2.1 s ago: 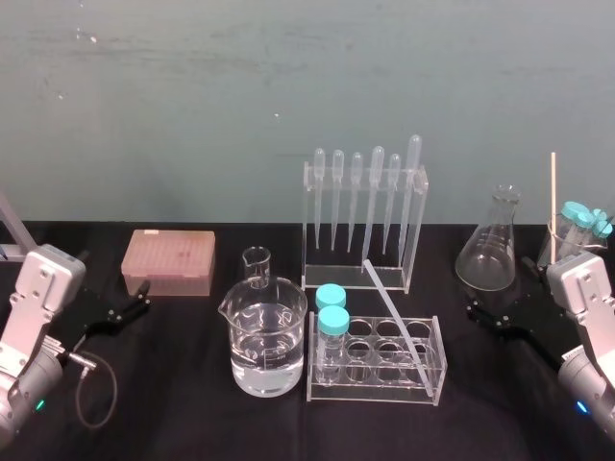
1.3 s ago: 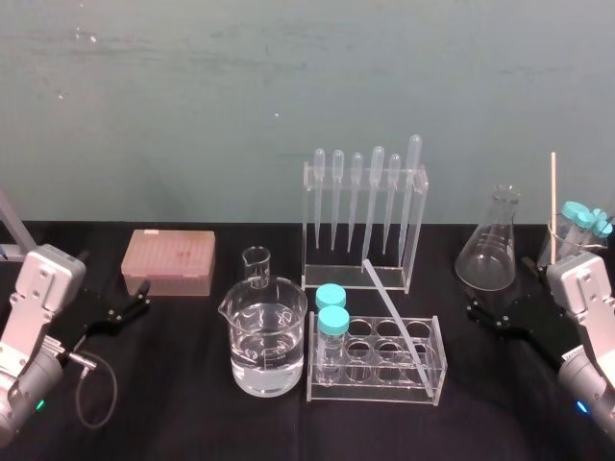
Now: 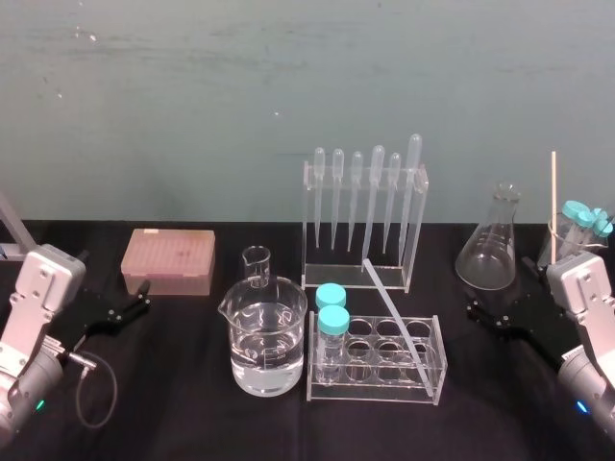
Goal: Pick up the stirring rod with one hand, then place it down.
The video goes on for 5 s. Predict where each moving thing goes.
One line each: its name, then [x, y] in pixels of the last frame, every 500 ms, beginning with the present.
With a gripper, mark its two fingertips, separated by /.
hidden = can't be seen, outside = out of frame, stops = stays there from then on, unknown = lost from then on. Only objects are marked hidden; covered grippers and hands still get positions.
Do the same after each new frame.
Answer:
translucent white stirring rod: [398, 327] [398, 327] [398, 327] [398, 327] [398, 327] [398, 327] [403, 309] [408, 291] [415, 274] [429, 259] [442, 245]
robot's right gripper: [467, 288]/[519, 261] [468, 260]/[524, 230] [386, 266]/[432, 221] [354, 301]/[386, 267] [352, 304]/[384, 272] [354, 301]/[380, 274] [362, 293]/[374, 281] [370, 288]/[373, 285] [398, 205]/[402, 202] [436, 163]/[439, 159] [436, 197]/[440, 194]

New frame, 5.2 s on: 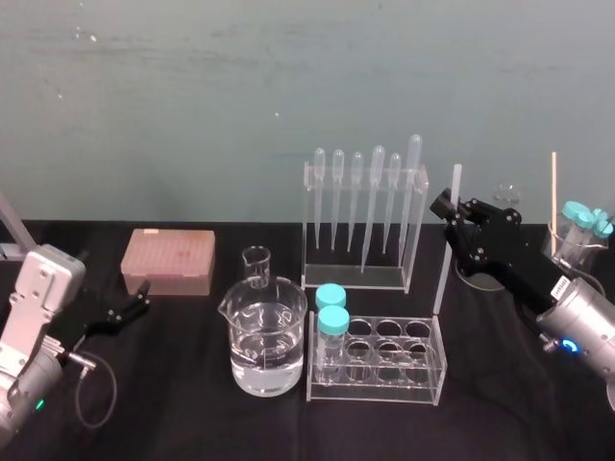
translucent white stirring rod: [448, 239] [448, 236] [448, 236] [448, 236] [448, 236] [448, 236] [448, 236] [449, 243] [443, 261] [428, 286] [416, 301]
robot's right gripper: [436, 196]/[439, 193] [436, 195]/[439, 192] [436, 195]/[439, 192] [436, 195]/[439, 192] [436, 195]/[439, 192] [436, 195]/[439, 192] [436, 195]/[439, 192] [435, 196]/[438, 193] [425, 227]/[428, 224] [407, 246]/[410, 243] [393, 261]/[395, 257]

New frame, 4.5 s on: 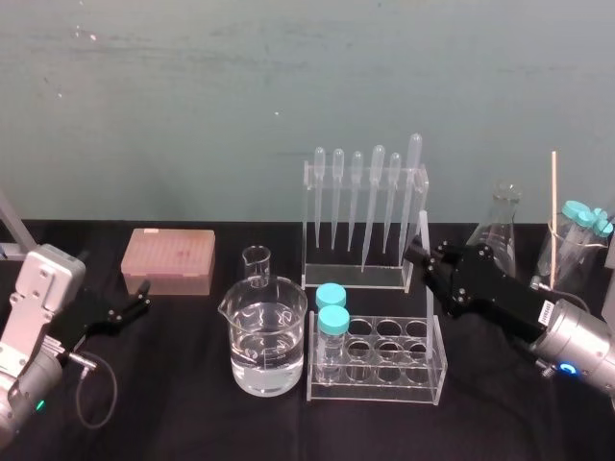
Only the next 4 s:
translucent white stirring rod: [428, 286] [416, 301] [406, 319] [406, 317] [399, 326] stops
robot's right gripper: [407, 246]/[410, 243] [393, 261]/[395, 257] [379, 284]/[381, 281] [380, 283]/[383, 279] [372, 288]/[383, 269] [367, 298]/[389, 261] [401, 228]/[439, 187] [464, 257]/[512, 236] [463, 267]/[510, 246]

